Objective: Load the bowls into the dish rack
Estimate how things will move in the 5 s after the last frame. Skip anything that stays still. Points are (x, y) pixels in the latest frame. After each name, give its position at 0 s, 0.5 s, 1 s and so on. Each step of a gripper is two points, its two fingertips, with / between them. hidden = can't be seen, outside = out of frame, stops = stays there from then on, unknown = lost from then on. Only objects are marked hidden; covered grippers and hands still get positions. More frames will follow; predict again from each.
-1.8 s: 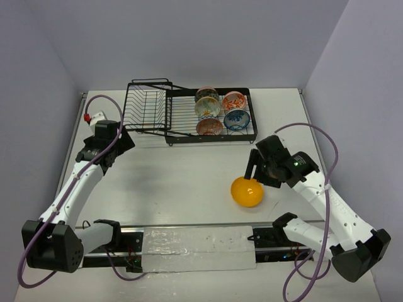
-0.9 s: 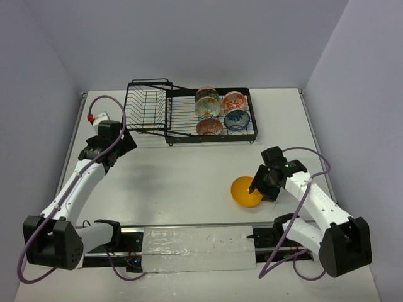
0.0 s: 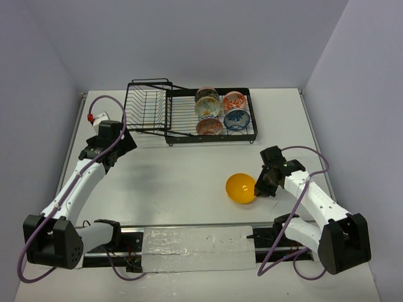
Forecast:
yellow-orange bowl: (241, 188) (240, 187) (239, 186) (237, 177) (230, 151) (206, 117) (184, 104) (162, 102) (151, 105) (146, 108) (149, 108)
robot's right gripper: (256, 194)/(257, 195) (254, 194)/(258, 197) (251, 194)/(251, 194) (251, 185)/(252, 185) (246, 162)/(247, 162) (220, 120)/(221, 121) (194, 104)/(195, 104) (175, 105)/(176, 105) (160, 115)/(161, 115) (158, 110)/(159, 110) (161, 111)/(162, 111)

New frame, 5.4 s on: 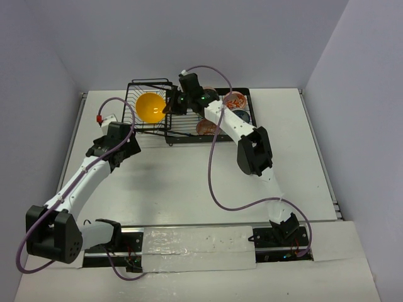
yellow-orange bowl: (151, 108) (150, 108) (149, 114) stops
robot's left gripper: (114, 156)/(134, 147) (115, 156)/(134, 148) (115, 157)/(134, 148) (115, 157)/(135, 148) (115, 157)/(135, 148) (116, 157)/(135, 149) (115, 156)/(135, 147) (113, 152)/(133, 143) (114, 149)/(134, 140) (116, 148)/(136, 140) (118, 149)/(139, 141)
robot's right gripper: (163, 111)/(164, 111) (162, 111)/(162, 111) (159, 112)/(162, 113) (158, 112)/(162, 113) (156, 112)/(163, 114) (158, 111)/(170, 114) (173, 113)/(189, 117) (198, 113)/(217, 114) (226, 128)/(247, 130) (232, 135)/(254, 139) (232, 136)/(254, 140)

